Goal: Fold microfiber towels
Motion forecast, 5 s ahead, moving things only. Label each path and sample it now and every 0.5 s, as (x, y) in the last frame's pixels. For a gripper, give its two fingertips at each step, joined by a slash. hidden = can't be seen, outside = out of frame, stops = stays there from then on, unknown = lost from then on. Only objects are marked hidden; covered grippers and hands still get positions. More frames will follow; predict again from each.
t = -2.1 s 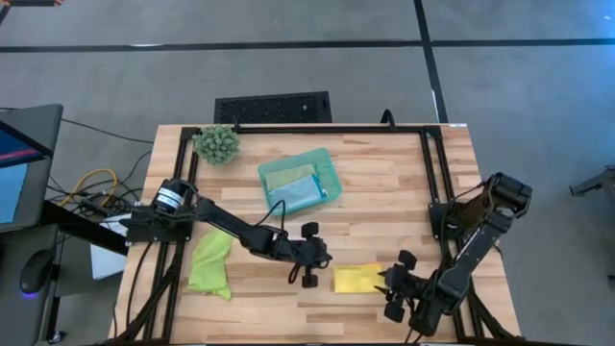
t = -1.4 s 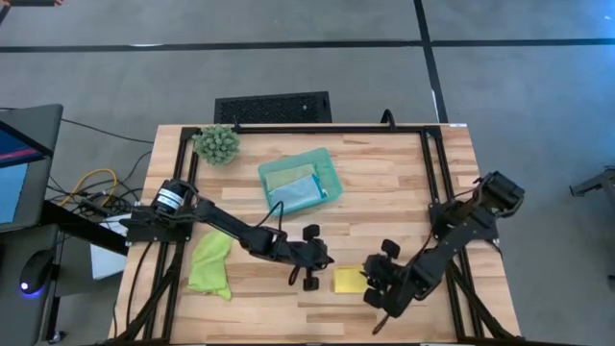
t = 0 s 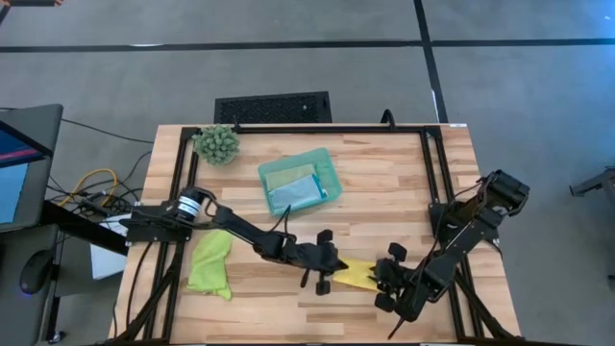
yellow microfiber towel: (358, 274) (357, 272) (357, 272) (355, 272) (355, 271) (352, 268) (339, 246) (318, 199) (302, 164) (305, 171) (307, 173)
robot's left gripper: (347, 268)/(347, 268) (341, 257)/(341, 257) (341, 258)/(341, 258) (341, 258)/(341, 258) (341, 258)/(341, 258) (334, 256)/(334, 256) (293, 237)/(293, 237) (256, 225)/(256, 225) (248, 216)/(248, 216) (242, 213)/(242, 213) (239, 225)/(239, 225)
robot's right gripper: (368, 277)/(370, 269) (368, 277)/(370, 269) (367, 287)/(368, 274) (355, 292)/(354, 274) (353, 286)/(351, 270) (349, 273)/(349, 272) (332, 251)/(332, 250) (310, 167)/(310, 166) (298, 168)/(298, 167) (304, 176)/(303, 174) (303, 181)/(299, 167)

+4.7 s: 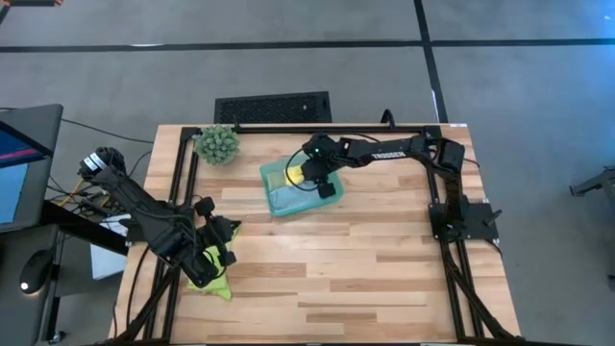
robot's left gripper: (241, 220)/(241, 220) (239, 225)/(239, 225) (240, 226)/(240, 226) (242, 219)/(242, 219) (241, 221)/(242, 224) (228, 251)/(228, 251) (231, 254)/(235, 257) (253, 269)/(253, 269) (255, 265)/(255, 265) (230, 294)/(236, 307) (224, 283)/(227, 289)
robot's right gripper: (305, 181)/(303, 176) (300, 183)/(296, 171) (295, 179)/(295, 178) (299, 186)/(297, 178) (299, 199)/(295, 187) (310, 243)/(305, 232) (304, 245)/(300, 236) (304, 246)/(301, 238) (301, 254)/(297, 246) stops

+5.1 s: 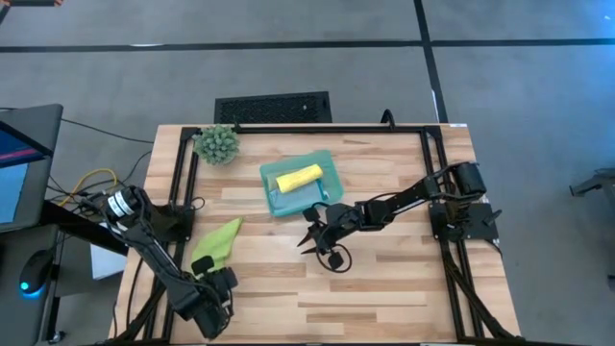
lime green microfiber towel: (210, 263) (210, 263) (210, 263) (210, 263) (210, 263) (210, 263) (211, 262) (218, 261) (259, 282) (288, 299) (280, 298)
robot's left gripper: (223, 282)/(226, 288) (219, 280)/(222, 290) (215, 283)/(220, 295) (221, 282)/(226, 293) (218, 278)/(221, 287) (220, 280)/(222, 287) (212, 284)/(212, 284) (227, 271)/(227, 271) (256, 282)/(256, 282) (245, 301)/(245, 301) (211, 309)/(211, 309)
robot's right gripper: (302, 254)/(298, 246) (301, 254)/(298, 246) (302, 254)/(298, 246) (301, 253)/(297, 245) (302, 253)/(298, 246) (302, 253)/(298, 246) (302, 253)/(298, 245) (302, 253)/(298, 245) (303, 258)/(297, 246) (296, 267)/(289, 253) (292, 267)/(287, 252)

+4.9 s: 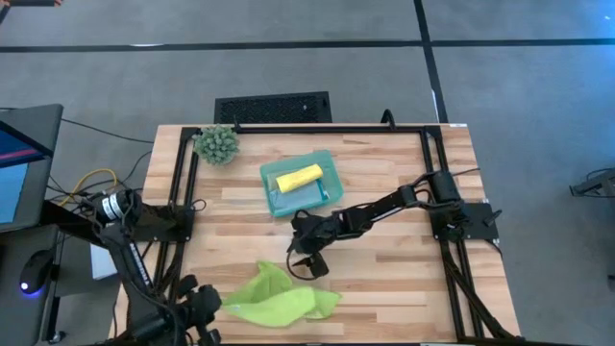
lime green microfiber towel: (282, 299) (275, 297) (290, 289) (305, 281) (317, 276) (305, 292) (306, 284) (306, 287) (309, 280) (311, 271) (317, 256)
robot's left gripper: (219, 307)/(219, 307) (209, 311)/(209, 311) (220, 306)/(220, 306) (247, 257)/(247, 257) (259, 261)/(259, 261) (251, 248)/(251, 248) (261, 240)/(261, 240) (269, 269)/(269, 269) (269, 267)/(269, 267) (273, 254)/(273, 254) (274, 225)/(274, 225)
robot's right gripper: (294, 266)/(288, 251) (282, 274)/(278, 259) (280, 249)/(279, 248) (333, 229)/(333, 228) (343, 284)/(343, 282) (343, 279)/(343, 278) (343, 259)/(345, 255) (342, 243)/(349, 235) (337, 236)/(340, 232) (345, 230)/(345, 230) (353, 219)/(353, 219)

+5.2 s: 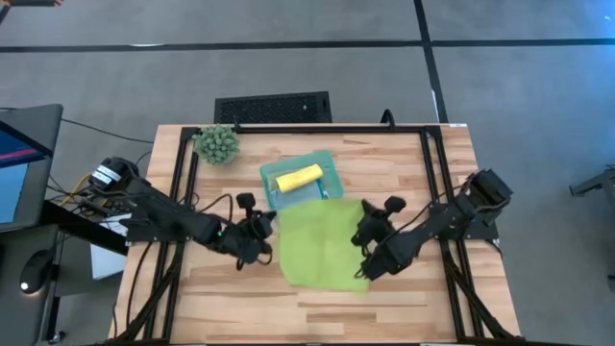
lime green microfiber towel: (323, 244) (326, 238) (310, 284) (323, 257) (324, 255) (325, 254) (324, 250) (324, 246) (325, 250) stops
robot's left gripper: (276, 213)/(276, 213) (279, 219)/(279, 219) (274, 279)/(274, 279) (270, 222)/(270, 222) (279, 227)/(279, 227) (278, 249)/(278, 249) (281, 213)/(281, 213) (284, 213)/(284, 213) (279, 253)/(279, 253) (279, 251)/(279, 251) (281, 264)/(281, 264)
robot's right gripper: (362, 202)/(362, 202) (361, 214)/(361, 214) (358, 255)/(358, 254) (362, 216)/(363, 215) (364, 220)/(365, 220) (368, 256)/(368, 255) (363, 236)/(363, 235) (360, 226)/(360, 226) (366, 252)/(366, 252) (365, 253)/(365, 252) (367, 265)/(367, 264)

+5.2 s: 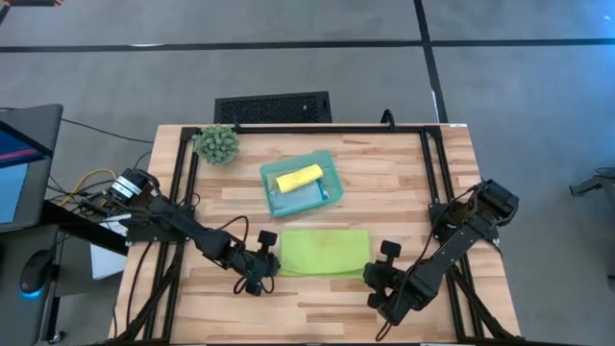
robot's right gripper: (366, 267)/(366, 266) (365, 276)/(366, 271) (370, 273)/(371, 265) (371, 272)/(370, 264) (373, 274)/(372, 266) (370, 274)/(369, 267) (370, 265)/(370, 264) (371, 279)/(371, 278) (369, 283)/(369, 282) stops

